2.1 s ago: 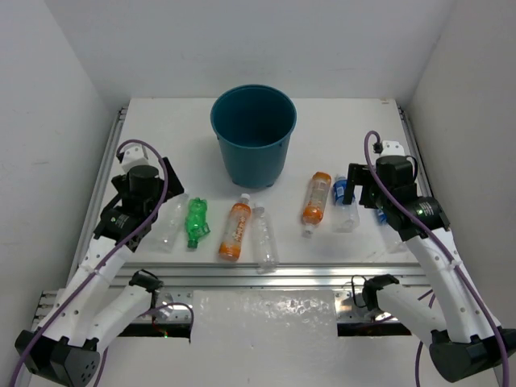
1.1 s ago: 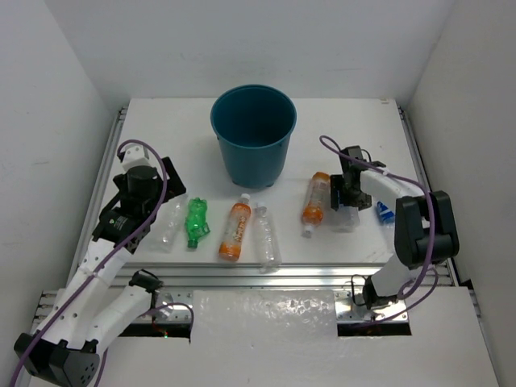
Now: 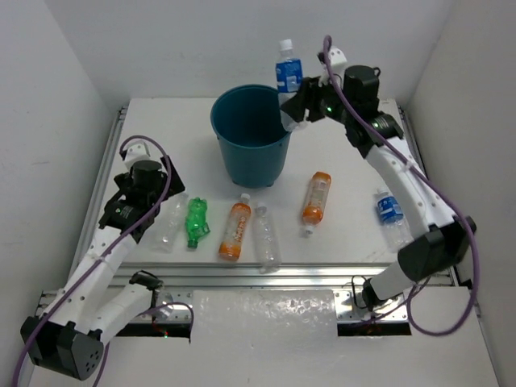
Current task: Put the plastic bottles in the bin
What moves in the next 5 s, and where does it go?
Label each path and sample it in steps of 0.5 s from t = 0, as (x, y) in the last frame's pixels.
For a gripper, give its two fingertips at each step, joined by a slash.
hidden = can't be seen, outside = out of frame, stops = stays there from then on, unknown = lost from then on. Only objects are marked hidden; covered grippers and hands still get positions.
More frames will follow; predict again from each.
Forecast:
blue-label water bottle: (289, 86) (265, 104) (256, 143) (256, 143) (256, 143) (256, 143) (256, 143) hidden (256, 143) stops
orange-label bottle: (315, 202) (315, 202) (315, 202) (319, 203) (322, 203) (300, 192) (286, 185) (264, 136) (247, 131) (240, 137) (236, 139)
blue-label water bottle: (392, 220) (391, 220) (392, 221) (392, 221) (392, 221) hidden hidden hidden (391, 221) (390, 222) (368, 206)
robot's left gripper: (146, 190)/(174, 178) (144, 196)/(172, 184) (146, 196)/(174, 184) (147, 194)/(175, 182) (165, 179)/(191, 169) (268, 184)/(284, 193) (289, 179)/(296, 183) (223, 80)/(235, 75) (227, 95)/(257, 89) (225, 105)/(257, 100) (228, 119)/(259, 117)
robot's right gripper: (285, 106)/(297, 102) (248, 109)/(267, 100) (301, 135)/(331, 132) (309, 195)/(335, 197) (318, 205)/(330, 207) (288, 205)/(293, 198) (288, 215)/(291, 198) (331, 174)/(360, 174) (373, 195)/(403, 201) (375, 214)/(403, 221) (366, 213)/(378, 218)

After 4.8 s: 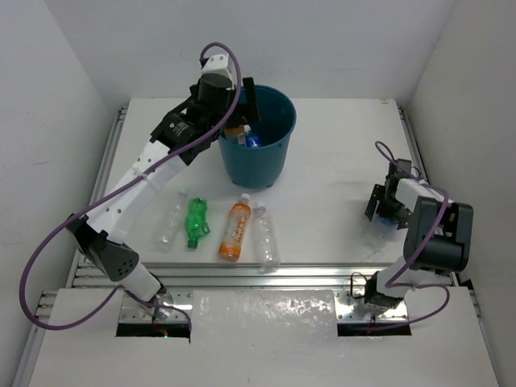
blue-label water bottle: (384, 222) (341, 180) (319, 181) (318, 174) (255, 108) (245, 106) (257, 131) (257, 131) (257, 131) (257, 131) hidden
clear plastic bottle: (266, 237) (266, 237) (266, 237) (266, 237) (266, 237) (266, 237) (271, 237) (286, 238) (288, 214) (284, 211) (273, 159)
robot's left gripper: (225, 110)/(257, 106) (261, 140)/(286, 144) (307, 158)/(322, 169) (323, 160)/(327, 163) (220, 78)/(230, 74) (218, 91)/(241, 82) (207, 91)/(238, 82) (189, 122)/(220, 117) (270, 186)/(283, 195) (290, 195)/(296, 199) (251, 105)/(262, 103)
robot's right gripper: (372, 219)/(395, 226) (328, 184)/(337, 185) (308, 193)/(309, 185) (306, 197)/(309, 181) (308, 194)/(321, 183) (285, 209)/(301, 202) (248, 244)/(273, 232) (277, 249)/(287, 245) (285, 222)/(293, 216) (279, 229)/(285, 220) (289, 222)/(311, 203)

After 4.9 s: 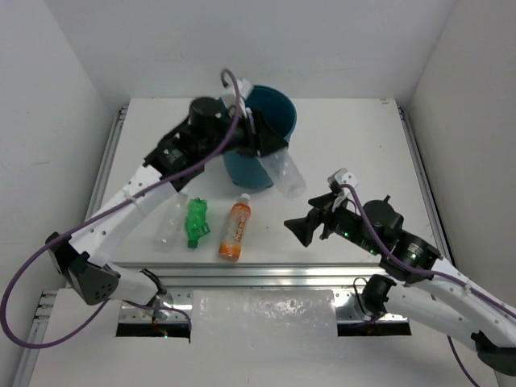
clear plastic bottle: (277, 161) (254, 147) (238, 139) stops
orange-label bottle: (235, 228) (235, 228) (235, 228) (235, 228) (240, 230) (259, 234) (279, 224) (281, 215) (279, 142) (272, 96) (251, 119)
robot's left gripper: (274, 139)/(284, 140) (221, 56)/(245, 48) (213, 83)/(245, 76) (215, 189)/(245, 191) (232, 225)/(252, 227) (256, 235)/(265, 237) (285, 223)/(289, 228) (278, 213)/(292, 229) (195, 186)/(224, 177) (187, 197)/(214, 188) (187, 209)/(213, 201)
robot's right gripper: (285, 222)/(306, 202) (289, 230)/(312, 213) (288, 223)/(315, 212) (314, 198)/(345, 191) (311, 205)/(342, 197) (308, 206)/(337, 199) (276, 217)/(291, 209) (281, 208)/(286, 204) (288, 132)/(296, 127) (262, 99)/(289, 88) (271, 113)/(300, 98)

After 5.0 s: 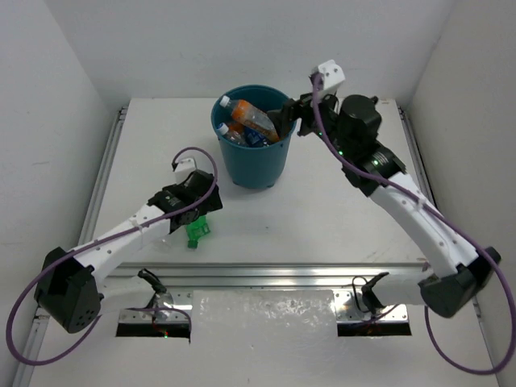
green plastic bottle: (197, 222) (197, 222) (211, 222) (231, 206) (251, 199) (261, 195) (265, 175) (265, 137) (260, 124) (260, 137) (261, 139)
robot's left gripper: (187, 208)/(213, 200) (187, 222)/(212, 216) (204, 230)/(218, 228) (225, 214)/(241, 212) (254, 206)/(265, 211) (267, 204)/(274, 212) (263, 189)/(279, 201) (233, 166)/(257, 171) (170, 156)/(199, 143) (158, 186)/(186, 174) (164, 217)/(191, 212)
robot's right gripper: (270, 111)/(299, 96) (274, 154)/(297, 137) (278, 158)/(302, 142) (283, 172)/(308, 158) (262, 186)/(277, 176) (251, 196)/(255, 192) (253, 185)/(261, 179) (255, 132)/(267, 128) (247, 96)/(263, 90) (254, 107)/(281, 95) (286, 137)/(311, 118)

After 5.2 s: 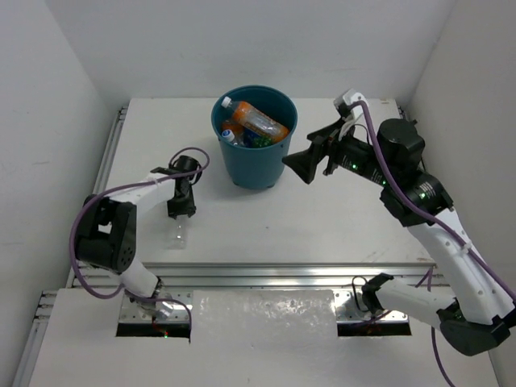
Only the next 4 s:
clear plastic bottle: (180, 219) (224, 175) (238, 163) (248, 168) (256, 144) (275, 89) (273, 104) stops
robot's left gripper: (181, 217)/(187, 216) (227, 176)/(236, 174) (244, 167)/(249, 166) (252, 174)/(256, 175) (196, 137)/(219, 126) (172, 178)/(201, 168) (171, 171)/(202, 163) (133, 162)/(164, 146) (117, 193)/(147, 175)
robot's right gripper: (285, 156)/(307, 136) (264, 207)/(273, 194) (239, 215)/(250, 199) (234, 194)/(241, 183) (248, 159)/(256, 152) (264, 101)/(276, 95) (262, 109)/(290, 96) (336, 154)/(371, 145) (356, 201)/(391, 196)

